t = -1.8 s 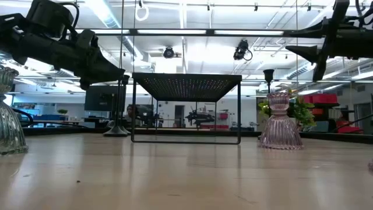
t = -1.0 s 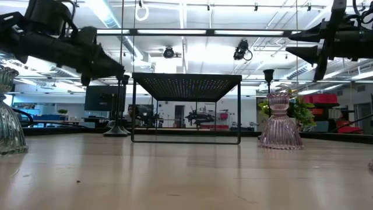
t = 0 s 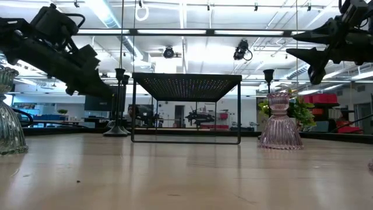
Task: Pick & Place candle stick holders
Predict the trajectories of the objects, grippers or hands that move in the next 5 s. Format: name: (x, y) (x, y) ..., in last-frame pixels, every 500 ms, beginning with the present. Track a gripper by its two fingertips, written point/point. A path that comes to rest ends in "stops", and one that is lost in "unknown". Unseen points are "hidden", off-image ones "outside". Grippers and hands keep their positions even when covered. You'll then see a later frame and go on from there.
black metal candlestick holder: (117, 103) (117, 103) (117, 103) (117, 103) (119, 102) (132, 88) (146, 73) (160, 59) (167, 63) stops
robot's left gripper: (110, 96)/(113, 95) (107, 88)/(116, 87) (111, 92)/(122, 92) (117, 95)/(124, 94) (125, 93)/(125, 93) (138, 74)/(138, 74) (148, 23)/(148, 23) (166, 49)/(166, 49) (171, 52)/(171, 52) (174, 57)/(174, 57) (174, 58)/(174, 58)

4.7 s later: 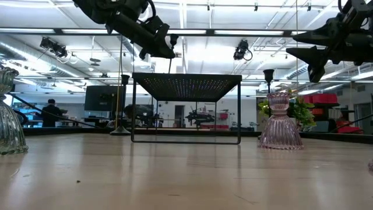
black metal candlestick holder: (121, 105) (121, 105) (121, 105) (121, 105) (121, 105) (121, 105) (121, 105) (121, 105) (121, 95) (122, 71) (131, 25)
robot's left gripper: (174, 58)/(174, 58) (173, 59)/(174, 58) (168, 57)/(172, 54) (134, 69)/(138, 67) (117, 102)/(123, 104) (117, 97)/(126, 98) (118, 91)/(128, 92) (122, 91)/(128, 90) (126, 91)/(127, 91) (128, 62)/(128, 61) outside

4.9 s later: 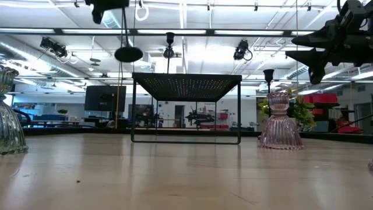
black metal candlestick holder: (126, 24) (152, 27) (163, 37) (164, 45) (165, 50) (166, 50) (165, 50) (162, 45) (164, 47) (161, 48) (164, 50)
robot's left gripper: (130, 6)/(130, 5) (155, 5)/(155, 4) (167, 18)/(167, 18) (173, 35)/(173, 34) (174, 34)/(174, 33) (173, 36)/(174, 34) (170, 39)/(171, 38) (168, 29)/(169, 28) (167, 33)/(168, 32) (167, 35)/(168, 34) (165, 39)/(167, 36)

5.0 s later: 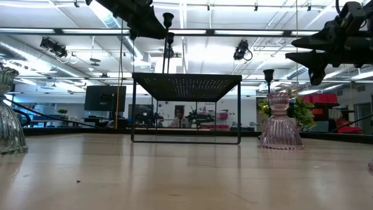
black metal candlestick holder: (269, 104) (269, 104) (269, 104) (269, 104) (269, 104) (269, 104) (268, 102) (259, 81) (249, 24) (208, 4) (176, 0)
robot's left gripper: (165, 39)/(167, 36) (156, 42)/(158, 38) (130, 46)/(130, 41) (137, 39)/(138, 34) (139, 37)/(140, 32) (140, 36)/(141, 32) (140, 36)/(141, 32) (140, 35)/(141, 30) (142, 30)/(141, 23) (151, 5)/outside outside
robot's right gripper: (289, 46)/(285, 56) (289, 46)/(286, 56) (283, 66)/(282, 74) (278, 82)/(282, 86) (272, 78)/(280, 84) (262, 82)/(271, 86) (263, 89)/(264, 89) (253, 71)/(254, 71) outside outside outside

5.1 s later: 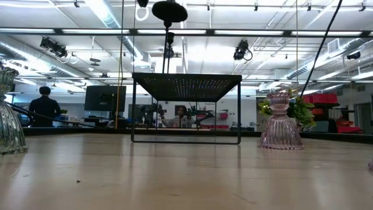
black metal candlestick holder: (170, 0) (173, 0) (175, 1) (168, 5) (159, 14) (160, 23) (160, 32) (160, 36) stops
robot's left gripper: outside outside outside outside (162, 7)/(162, 7) (163, 24)/(163, 24) (169, 38)/(169, 38) (169, 40)/(169, 39) (165, 40)/(166, 35) (141, 34)/(137, 24) (56, 49)/(38, 26)
robot's right gripper: outside outside outside outside outside (222, 6)/(225, 11) (227, 3)/(230, 8) stops

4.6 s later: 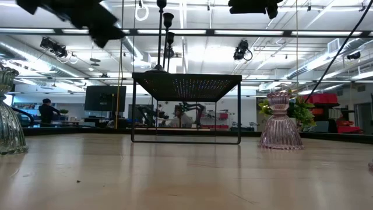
green ribbed glass candle holder: (3, 110) (3, 110) (3, 110) (3, 110) (11, 110) (13, 109) (32, 77) (58, 30) hidden hidden hidden
robot's left gripper: (126, 36)/(119, 24) (39, 48)/(17, 22) outside outside (19, 101)/outside (29, 110)/(15, 107) (45, 82)/(33, 75) outside outside outside outside
robot's right gripper: (228, 6)/(231, 11) (227, 3)/(230, 9) outside/(229, 6) outside/(229, 5) outside/(229, 5) outside/(229, 6) (226, 0)/(229, 7) outside/(227, 1) outside outside outside

